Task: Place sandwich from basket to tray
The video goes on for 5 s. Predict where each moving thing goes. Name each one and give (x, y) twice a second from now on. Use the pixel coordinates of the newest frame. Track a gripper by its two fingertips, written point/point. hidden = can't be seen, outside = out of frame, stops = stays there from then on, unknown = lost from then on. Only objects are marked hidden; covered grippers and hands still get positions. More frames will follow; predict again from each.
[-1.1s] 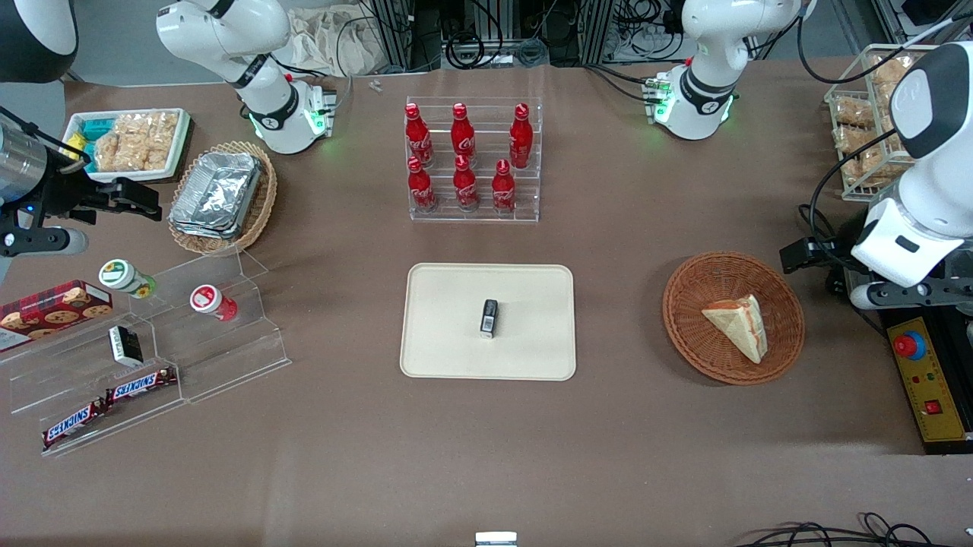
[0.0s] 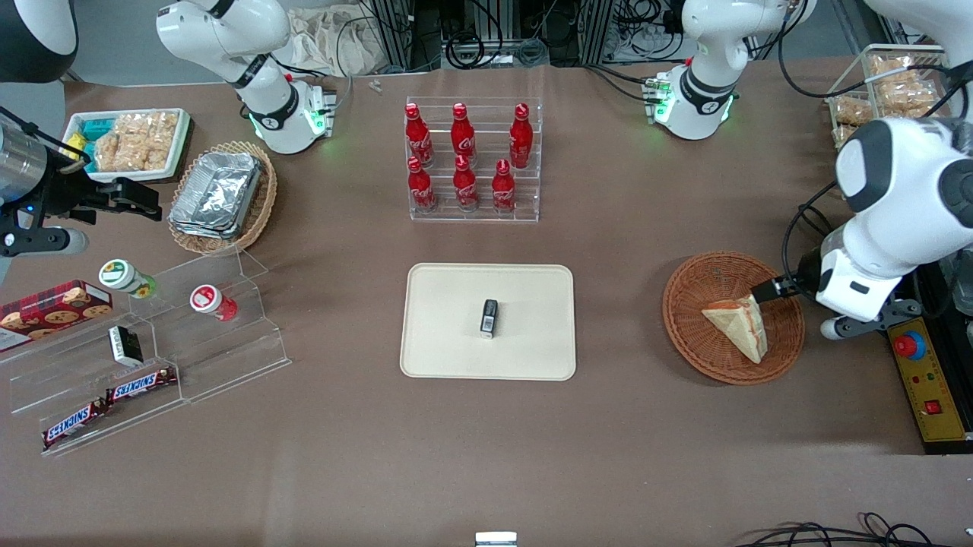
triangular wrapped sandwich: (739, 324) (739, 324) (739, 324) (739, 322) (740, 313) (742, 304) (701, 288) (602, 287) (554, 303) (554, 325) (555, 328)
gripper: (760, 306)/(805, 292) (749, 326)/(781, 301) (745, 336)/(771, 308) (738, 335)/(762, 306) (735, 330)/(749, 313) (739, 309)/(748, 300) (706, 284)/(715, 278) (592, 267)/(602, 265) (550, 288)/(560, 288) (553, 319)/(562, 319) (548, 321)/(562, 321)

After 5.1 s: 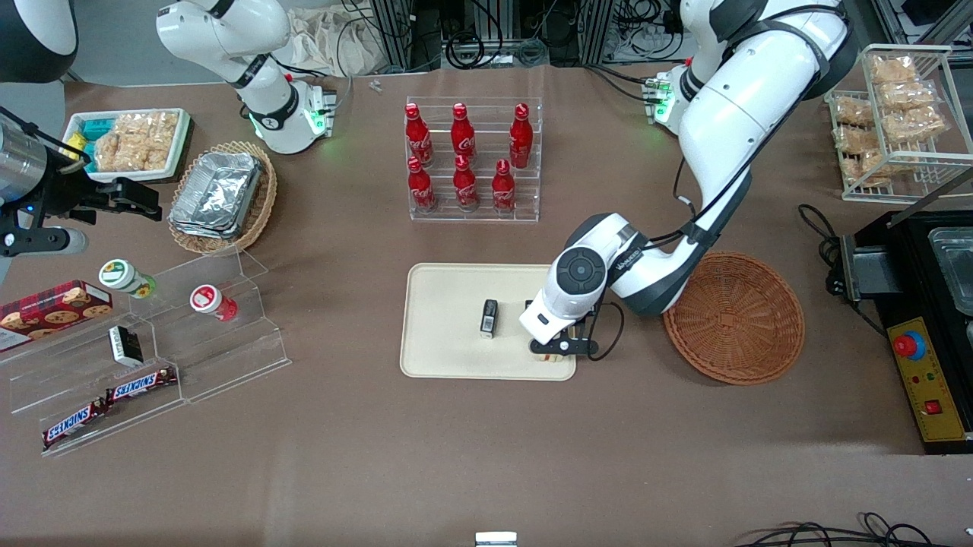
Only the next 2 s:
gripper: (546, 321)/(563, 321) (539, 326)/(584, 325) (613, 305)/(665, 295) (662, 260)/(714, 249) (701, 252)/(753, 243)

